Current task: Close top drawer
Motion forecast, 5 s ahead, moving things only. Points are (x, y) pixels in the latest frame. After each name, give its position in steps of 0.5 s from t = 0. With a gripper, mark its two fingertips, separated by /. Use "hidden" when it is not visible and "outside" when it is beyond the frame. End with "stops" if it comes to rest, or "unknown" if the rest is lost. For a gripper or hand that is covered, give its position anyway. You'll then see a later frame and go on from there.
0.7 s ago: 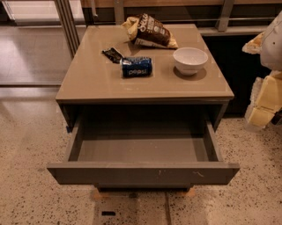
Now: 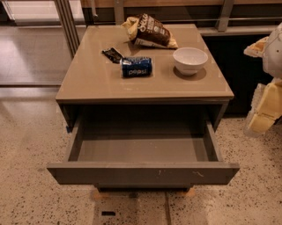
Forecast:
gray drawer: (143, 149) (143, 149) (143, 149) (143, 149) (143, 149) (143, 149) (143, 149) (143, 145) (144, 136) (144, 122) (144, 116)
robot gripper: (245, 52)/(250, 134) (230, 93)/(226, 157) (215, 133)/(201, 180) (206, 145)/(200, 162) (204, 154)/(203, 161) (204, 163)/(204, 167) (202, 173)/(202, 176) (198, 176)/(198, 178) (190, 165)/(190, 167) (185, 145)/(185, 147) (185, 133)/(185, 135)

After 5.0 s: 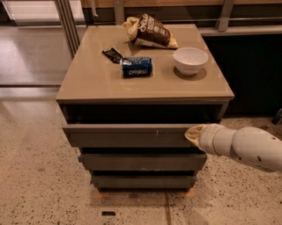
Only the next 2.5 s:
robot gripper: (185, 133)/(185, 135) (186, 131)/(186, 134) (191, 133)/(191, 136) (198, 137)/(198, 139) (201, 140)/(201, 143) (200, 144)/(200, 146)

